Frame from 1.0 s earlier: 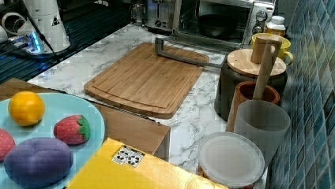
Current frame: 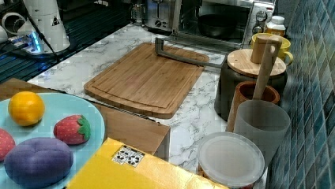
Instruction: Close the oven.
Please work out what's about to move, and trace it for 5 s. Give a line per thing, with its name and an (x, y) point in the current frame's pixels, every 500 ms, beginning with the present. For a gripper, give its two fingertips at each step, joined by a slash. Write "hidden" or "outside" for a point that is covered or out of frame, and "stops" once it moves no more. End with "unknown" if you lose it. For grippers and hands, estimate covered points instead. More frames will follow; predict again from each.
glass oven door with handle: (199, 49) (199, 49) (199, 49) (199, 49) (199, 49) (199, 49) (200, 46) (202, 38) (205, 30) (203, 35) (202, 39)
robot gripper: outside outside (175, 51)/(192, 55) (174, 52)/(190, 55) (172, 52)/(187, 54) (169, 51)/(182, 53) (172, 46)/(182, 48) (183, 35)/(191, 37) (195, 24)/(200, 26) outside outside

